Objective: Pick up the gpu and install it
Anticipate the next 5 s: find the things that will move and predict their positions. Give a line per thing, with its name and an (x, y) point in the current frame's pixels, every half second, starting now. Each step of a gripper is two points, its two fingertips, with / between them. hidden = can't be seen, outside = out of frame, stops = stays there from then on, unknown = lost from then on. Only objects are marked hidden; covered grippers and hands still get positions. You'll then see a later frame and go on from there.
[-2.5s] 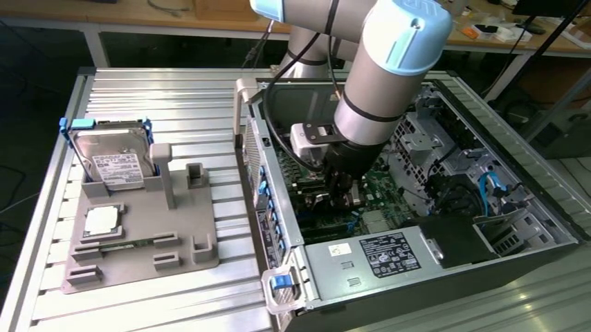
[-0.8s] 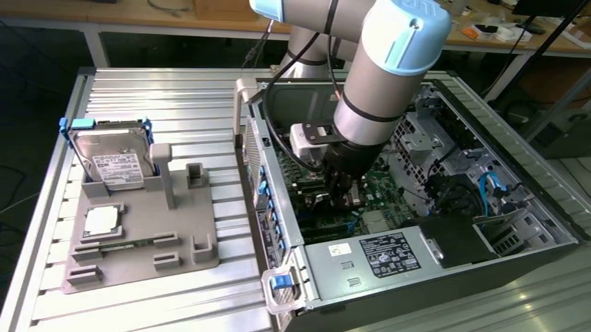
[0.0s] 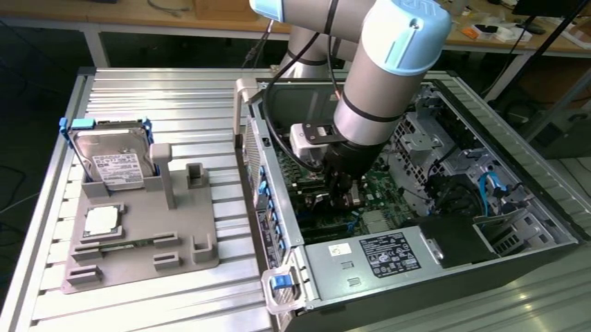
gripper: (325, 198)/(328, 207) (325, 198)/(328, 207) (324, 196)/(328, 208) (324, 195)/(328, 207) (325, 193)/(329, 205) (325, 191)/(330, 204) (327, 189)/(331, 201) (328, 186)/(333, 198) (329, 183)/(334, 196) (330, 182)/(334, 194) (332, 186)/(333, 190)

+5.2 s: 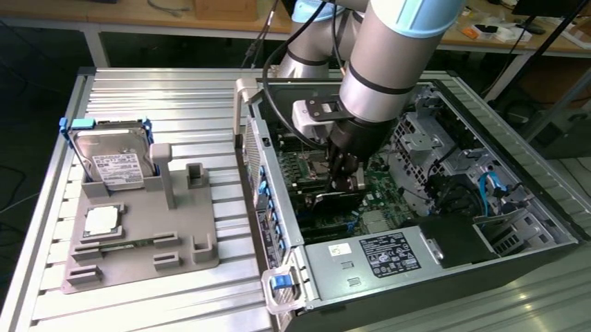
gripper: (332, 188)/(332, 188) (332, 188)/(332, 188) (332, 188)/(332, 188) (332, 188)/(332, 188) (322, 189)/(322, 189) (310, 191)/(310, 191) (303, 192)/(304, 192) (302, 194)/(302, 194) stops

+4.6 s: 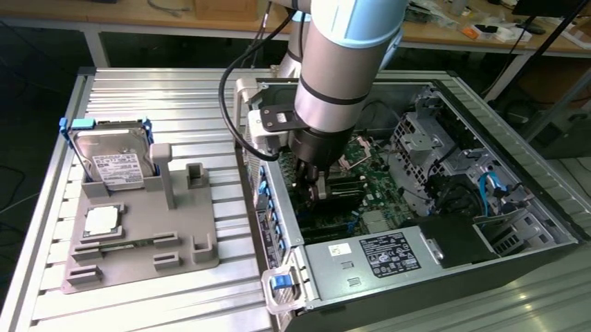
gripper: (301, 196)/(301, 196) (301, 198)/(301, 198) (301, 198)/(301, 198) (302, 192)/(302, 193) (305, 183)/(306, 184) (308, 178)/(308, 178) (308, 178)/(308, 178) (309, 176)/(309, 176) (315, 174)/(316, 174) (324, 173)/(324, 173) (321, 172)/(321, 173)

